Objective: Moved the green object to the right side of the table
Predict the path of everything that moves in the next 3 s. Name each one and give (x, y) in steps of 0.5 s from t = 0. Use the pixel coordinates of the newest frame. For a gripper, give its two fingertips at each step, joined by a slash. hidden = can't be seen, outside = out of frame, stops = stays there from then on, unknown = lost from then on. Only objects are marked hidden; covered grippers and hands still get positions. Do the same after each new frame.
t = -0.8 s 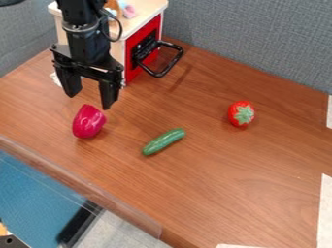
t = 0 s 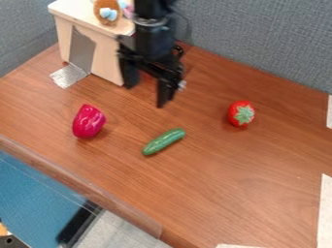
green toy cucumber: (164, 142) (164, 142) (164, 142) (159, 139) (191, 151) (230, 171) (244, 193)
black robot gripper: (130, 87)/(161, 106) (141, 110)/(169, 132) (143, 132)/(170, 153) (144, 144)/(160, 156) (177, 158)/(191, 168) (215, 178)/(229, 190) (229, 201)/(243, 214)

